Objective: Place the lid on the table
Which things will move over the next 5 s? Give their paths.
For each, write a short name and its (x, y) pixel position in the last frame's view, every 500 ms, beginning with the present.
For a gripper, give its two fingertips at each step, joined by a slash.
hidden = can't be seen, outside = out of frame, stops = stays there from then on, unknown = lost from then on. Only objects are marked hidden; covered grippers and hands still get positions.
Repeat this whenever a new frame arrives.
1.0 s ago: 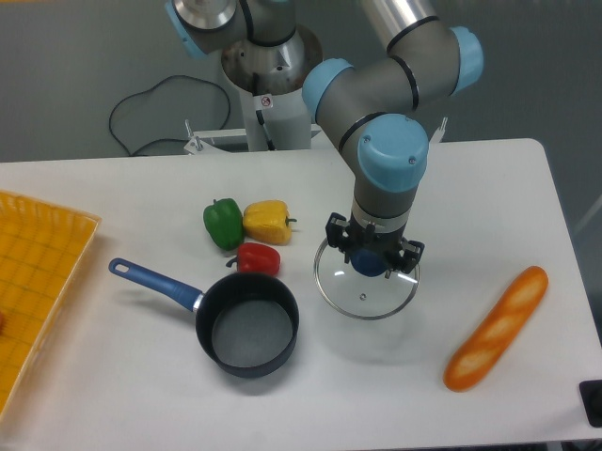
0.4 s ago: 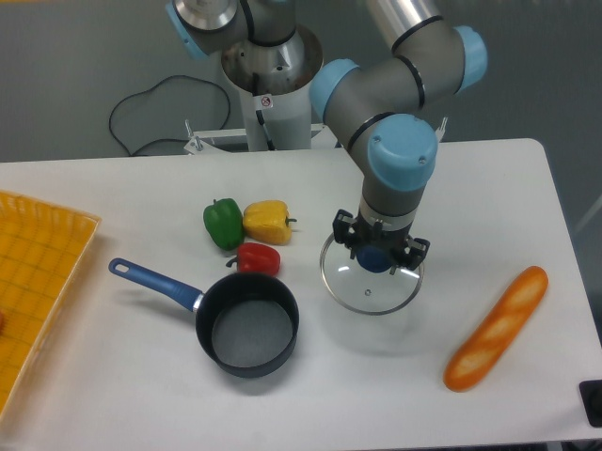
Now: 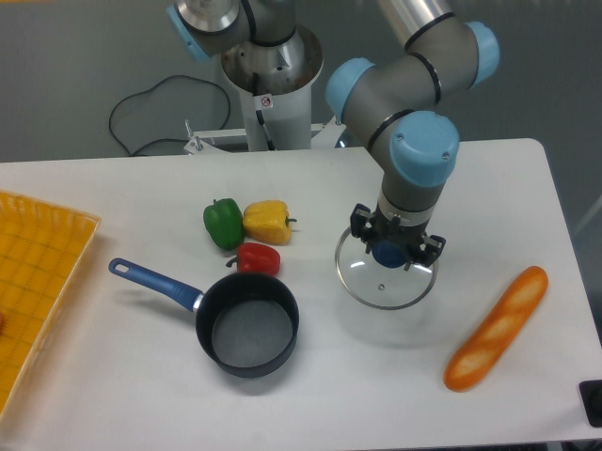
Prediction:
glass lid with blue knob: (387, 267) (409, 273) (416, 289) (414, 297) (410, 300) stops
gripper: (401, 262)/(376, 251) (424, 272)/(400, 260) (430, 290)/(407, 279) (428, 297)/(405, 286) (424, 300)/(401, 288) (422, 302)/(399, 290) (421, 302)/(397, 291) (423, 303)/(395, 289) (428, 304)/(392, 287) (436, 302)/(390, 281) (449, 281)/(400, 261)

